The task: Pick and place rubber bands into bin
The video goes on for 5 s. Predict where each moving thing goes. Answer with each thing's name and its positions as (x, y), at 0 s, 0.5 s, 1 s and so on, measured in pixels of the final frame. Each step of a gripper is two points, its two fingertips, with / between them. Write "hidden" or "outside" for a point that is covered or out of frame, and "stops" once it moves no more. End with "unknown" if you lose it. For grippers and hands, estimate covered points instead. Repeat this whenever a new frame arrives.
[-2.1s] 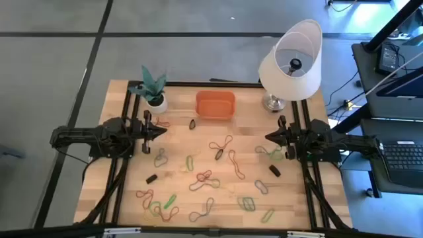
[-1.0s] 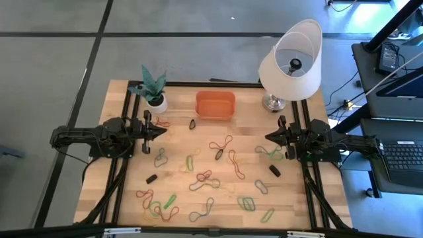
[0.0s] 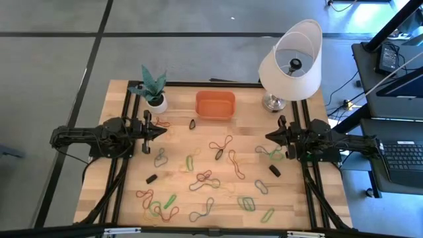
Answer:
robot's right gripper: (266, 137)/(265, 136) (263, 122)/(263, 122) (266, 134)/(267, 133) (270, 151)/(273, 144) (267, 154)/(270, 148) (267, 157)/(268, 154) (267, 148)/(267, 147) (256, 128)/(256, 128) (222, 106)/(222, 106) (213, 108)/(213, 108) (213, 108)/(213, 108)

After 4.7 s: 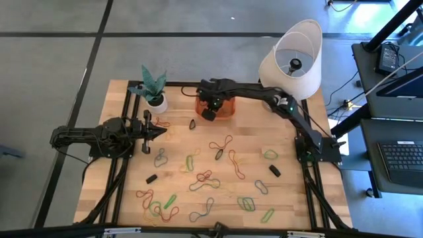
blue rubber band: hidden hidden (220, 108) (217, 107) hidden (209, 100) stops
robot's left gripper: (167, 130)/(167, 130) (167, 130)/(167, 130) (167, 130)/(167, 130) (167, 130)/(167, 130) (167, 130)/(167, 130) (167, 130)/(167, 130) (168, 129)/(168, 129) (170, 131)/(170, 131) (174, 136)/(174, 136) (167, 159)/(167, 159) (158, 172)/(160, 174)
robot's right gripper: (212, 109)/(212, 109) (213, 109)/(214, 108) (213, 108)/(216, 105) (212, 102)/(215, 100) (211, 105)/(214, 104) (216, 114)/(216, 114) (224, 140)/(224, 140) (236, 157)/(236, 157) (254, 157)/(254, 157) (260, 157)/(260, 157) (260, 157)/(260, 157)

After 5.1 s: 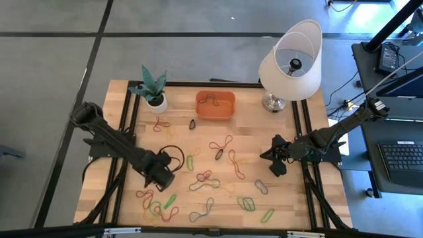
black band: (151, 178) hidden hidden hidden hidden hidden hidden hidden hidden (223, 109) (223, 109)
robot's left gripper: (155, 172)/(158, 176) (151, 171)/(156, 179) (150, 176)/(154, 183) (149, 179)/(152, 183) (155, 181)/(155, 181) (185, 150)/(185, 151) (218, 106)/(218, 106) (219, 109)/(219, 109) (220, 105)/(220, 108) (219, 99)/(219, 105) (220, 98)/(220, 99)
robot's right gripper: (260, 157)/(260, 157) (260, 157)/(260, 157) (260, 157)/(260, 157) (260, 157)/(260, 157) (260, 157)/(260, 157) (260, 157)/(261, 157) (259, 150)/(259, 150) (258, 144)/(258, 143) stops

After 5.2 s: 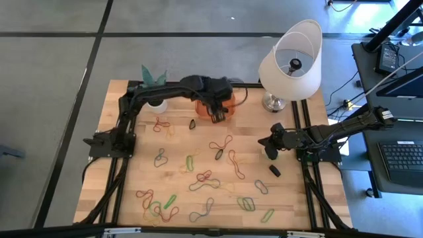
robot's left gripper: (220, 108)/(220, 108) (217, 147)/(217, 147) (202, 155)/(202, 155) (177, 148)/(177, 148) (170, 150)/(170, 150) (170, 150)/(170, 151) (170, 151)/(170, 151) (170, 151)/(170, 151) (170, 150)/(170, 150) (171, 149)/(171, 149) (173, 139)/(173, 139)
robot's right gripper: (258, 142)/(258, 142) (259, 146)/(259, 146) (255, 149)/(255, 149) (233, 157)/(233, 156) (223, 186)/(224, 183) (224, 186)/(225, 181) (224, 186)/(224, 185) (222, 182)/(222, 182) (221, 171)/(221, 171) (208, 127)/(208, 127) (207, 99)/(207, 99)

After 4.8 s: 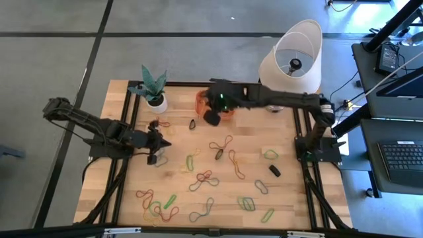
robot's left gripper: (172, 144)/(172, 144) (173, 136)/(173, 136) (173, 136)/(173, 136) (173, 136)/(173, 136) (173, 144)/(173, 144) (176, 153)/(176, 153) (193, 168)/(193, 168) (200, 182)/(200, 182) (182, 208)/(182, 209) (171, 209)/(175, 213) (172, 209)/(173, 211)
robot's right gripper: (206, 104)/(206, 104) (208, 103)/(208, 103) (210, 108)/(210, 107) (215, 104)/(217, 101) (222, 111)/(222, 111) (245, 144)/(245, 144) (261, 167)/(261, 167) (265, 173)/(265, 173) stops

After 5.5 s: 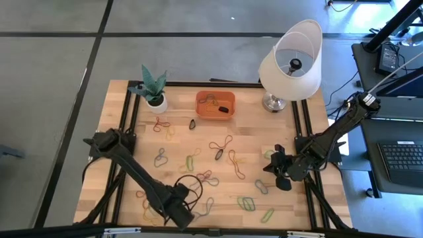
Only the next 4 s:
red rubber band: hidden hidden hidden (208, 97) (211, 108) (212, 110) (212, 111) hidden (212, 111)
robot's left gripper: (176, 209)/(176, 209) (187, 172)/(187, 172) (205, 119)/(205, 119) (212, 90)/(212, 90) (213, 103)/(213, 104) (210, 102)/(211, 105) (208, 103)/(209, 108) (214, 107)/(216, 111) (219, 138)/(219, 138)
robot's right gripper: (264, 171)/(264, 171) (263, 169)/(263, 168) (260, 161)/(260, 161) (255, 147)/(255, 147) (252, 138)/(252, 138) (252, 135)/(252, 135) (252, 140)/(252, 140) stops

